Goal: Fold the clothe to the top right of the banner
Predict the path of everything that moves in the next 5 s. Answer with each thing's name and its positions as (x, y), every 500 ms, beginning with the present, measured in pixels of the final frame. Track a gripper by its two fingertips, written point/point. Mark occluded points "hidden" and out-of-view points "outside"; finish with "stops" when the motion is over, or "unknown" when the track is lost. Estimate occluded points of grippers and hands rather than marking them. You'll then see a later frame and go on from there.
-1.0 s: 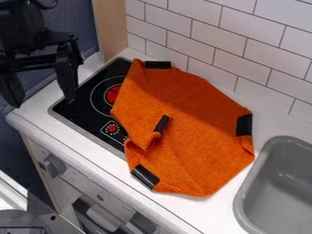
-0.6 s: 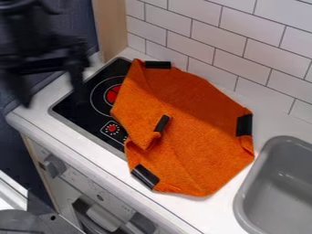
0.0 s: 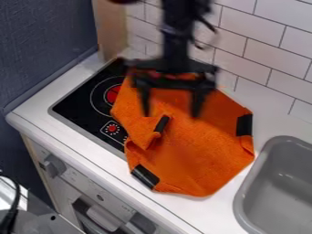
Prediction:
orange cloth: (182, 128) (182, 128) (182, 128) (182, 128) (182, 128) (184, 128) (181, 127) (171, 122) (153, 114) (137, 107) (129, 105)
black robot gripper: (146, 116)/(195, 117) (218, 151)/(264, 153) (243, 144)/(284, 146) (240, 141)/(277, 144) (239, 137)/(274, 140) (241, 138)/(261, 139) (233, 124)/(243, 125) (209, 90)/(218, 91) (151, 76)/(159, 75) (107, 100)/(114, 98) (79, 95)/(103, 91)

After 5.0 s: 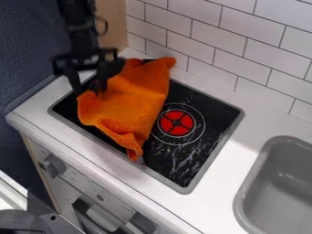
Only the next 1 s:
black robot gripper: (79, 95)/(103, 91) (102, 62)/(141, 61) (154, 80)/(197, 82)

